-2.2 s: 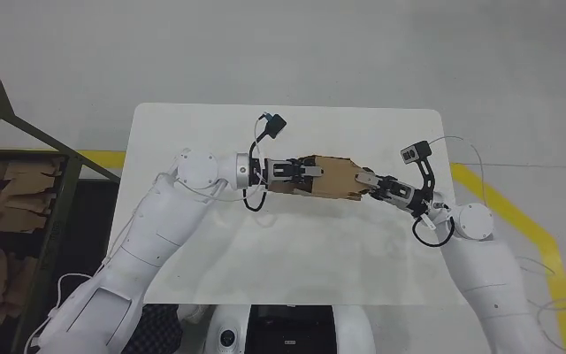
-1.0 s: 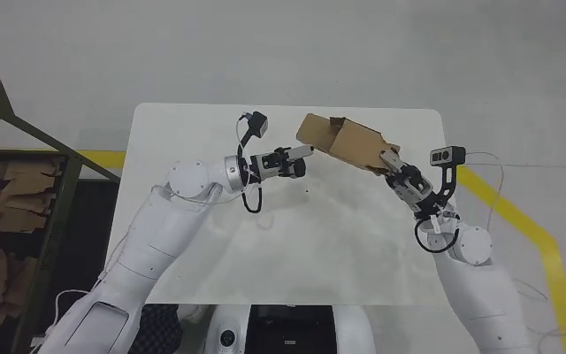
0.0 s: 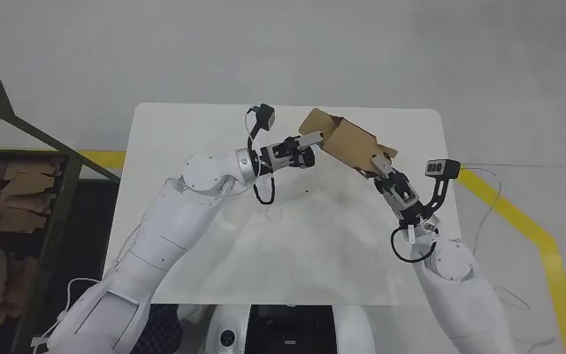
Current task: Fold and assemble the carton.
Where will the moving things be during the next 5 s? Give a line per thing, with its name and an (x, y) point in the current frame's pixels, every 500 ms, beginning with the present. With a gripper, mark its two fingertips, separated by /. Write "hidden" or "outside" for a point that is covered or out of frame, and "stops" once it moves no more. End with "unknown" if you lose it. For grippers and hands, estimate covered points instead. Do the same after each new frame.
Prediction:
brown cardboard carton: (348, 143) (347, 146) (352, 147) (352, 146) (355, 143) (351, 141) (341, 155) (338, 183) (341, 204) (344, 221) (351, 209)
robot's left gripper: (312, 154)/(321, 135) (308, 156)/(317, 135) (317, 150)/(320, 144) (319, 152)/(322, 146) (322, 151)/(322, 151) (314, 144)/(315, 144) (304, 145)/(304, 145) (310, 184)/(311, 184) (316, 200)/(316, 200) (320, 205)/(320, 205) (319, 188)/(330, 189)
robot's right gripper: (373, 155)/(373, 155) (372, 160)/(372, 160) (367, 166)/(367, 165) (365, 165)/(365, 165) (363, 165)/(363, 165) (367, 176)/(371, 162) (393, 176)/(392, 164) (380, 183)/(385, 165) (366, 194)/(369, 178) (352, 193)/(353, 190) (366, 181)/(366, 181)

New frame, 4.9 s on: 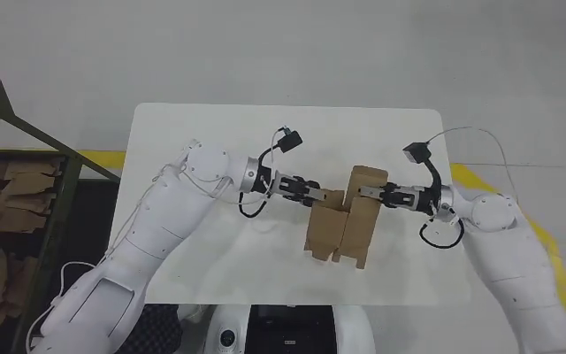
brown cardboard carton: (347, 219) (368, 170) (350, 158) (354, 153) (355, 153) (356, 151) (361, 148) (357, 154) (343, 165) (326, 179) (328, 187)
robot's left gripper: (320, 197)/(326, 197) (299, 156)/(304, 143) (308, 164)/(311, 145) (309, 156)/(305, 132) (309, 146)/(303, 123) (313, 142)/(315, 121) (321, 136)/(324, 131) (323, 137)/(323, 137) (316, 152)/(316, 152) (316, 167)/(317, 167) (316, 174)/(316, 174)
robot's right gripper: (358, 190)/(358, 190) (393, 146)/(393, 146) (377, 147)/(377, 147) (381, 146)/(381, 146) (382, 148)/(382, 148) (384, 146)/(384, 146) (388, 143)/(388, 143) (395, 141)/(391, 144) (418, 140)/(404, 148) (404, 177)/(375, 175) (382, 185)/(359, 182)

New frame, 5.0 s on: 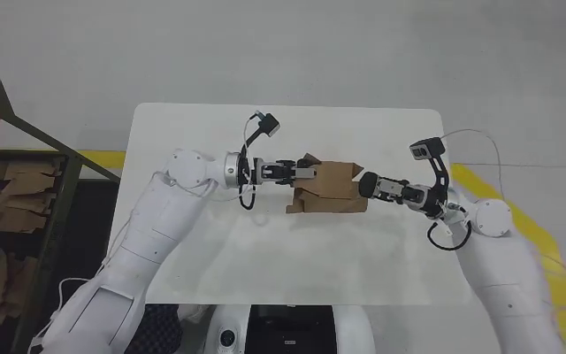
brown cardboard carton: (328, 187) (331, 190) (335, 193) (338, 193) (339, 191) (339, 190) (339, 191) (339, 193) (336, 195) (334, 197) (333, 199)
robot's left gripper: (316, 174)/(316, 174) (316, 174)/(316, 174) (319, 177)/(319, 177) (319, 176)/(319, 176) (312, 174)/(316, 171) (317, 171)/(317, 168) (329, 167)/(337, 164) (333, 167)/(348, 165) (315, 155)/(323, 151) (308, 152)/(318, 146) (320, 159)/(331, 152)
robot's right gripper: (382, 185)/(359, 182) (359, 186)/(343, 186) (344, 186)/(338, 187) (340, 188)/(340, 188) (339, 184)/(339, 184) (336, 179)/(336, 179) (333, 182)/(333, 182) (335, 182)/(335, 182) (337, 181)/(337, 181) (334, 188)/(334, 188) (328, 192)/(328, 192)

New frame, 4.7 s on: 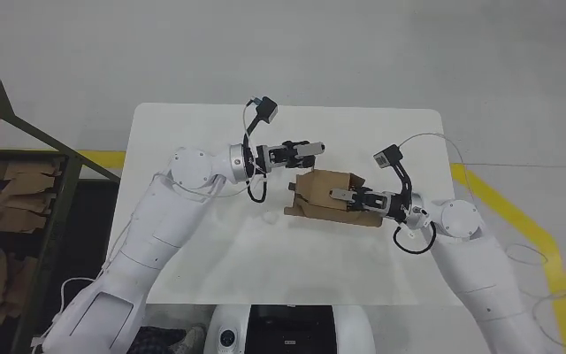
brown cardboard carton: (333, 197) (333, 200) (344, 183) (352, 173) (358, 164) (360, 156) (360, 154) (361, 154) (363, 155) (365, 153) (368, 147)
robot's left gripper: (313, 154)/(322, 148) (317, 156)/(327, 148) (317, 163)/(328, 154) (320, 161)/(327, 150) (327, 168)/(333, 155) (332, 169)/(339, 155) (333, 166)/(340, 151) (332, 164)/(340, 149) (336, 163)/(344, 147) (338, 164)/(346, 148) (343, 167)/(351, 151)
robot's right gripper: (330, 192)/(330, 192) (331, 189)/(331, 189) (345, 171)/(345, 171) (351, 162)/(351, 162) (358, 154)/(358, 154) (362, 148)/(362, 149) (358, 151)/(358, 151) (360, 148)/(360, 148) (364, 143)/(364, 143) (369, 138)/(369, 138) (370, 137)/(370, 137)

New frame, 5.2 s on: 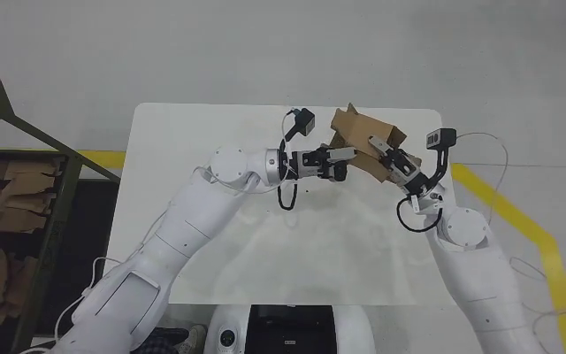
brown cardboard carton: (370, 144) (368, 148) (367, 151) (364, 155) (359, 159) (355, 166) (353, 169) (354, 170) (356, 171) (353, 173) (350, 174)
robot's left gripper: (345, 169)/(354, 152) (342, 160)/(350, 141) (337, 161)/(344, 141) (313, 150)/(314, 129) (310, 150)/(311, 128) (310, 152)/(312, 130) (324, 157)/(326, 135) (323, 157)/(324, 136) (328, 157)/(329, 135) (330, 153)/(331, 132) (328, 151)/(329, 130)
robot's right gripper: (370, 137)/(370, 137) (358, 148)/(358, 148) (358, 149)/(358, 149) (366, 146)/(366, 146) (358, 161)/(358, 161) (362, 159)/(362, 159) (353, 166)/(353, 166) (358, 161)/(358, 161) (355, 163)/(354, 163) (351, 169)/(351, 169) (348, 175)/(347, 175)

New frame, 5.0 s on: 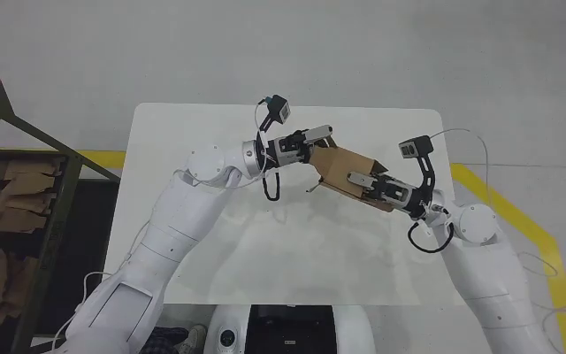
brown cardboard carton: (350, 174) (354, 172) (362, 166) (366, 161) (363, 161) (359, 162) (363, 160) (362, 161) (366, 158) (374, 150) (368, 150)
robot's right gripper: (348, 175)/(347, 175) (348, 172)/(348, 172) (363, 159)/(363, 159) (369, 153)/(369, 153) (360, 160)/(360, 160) (356, 162)/(356, 162) (361, 158)/(360, 158) (360, 158)/(360, 158) (363, 156)/(363, 156) (378, 142)/(377, 142) (370, 141)/(370, 141)

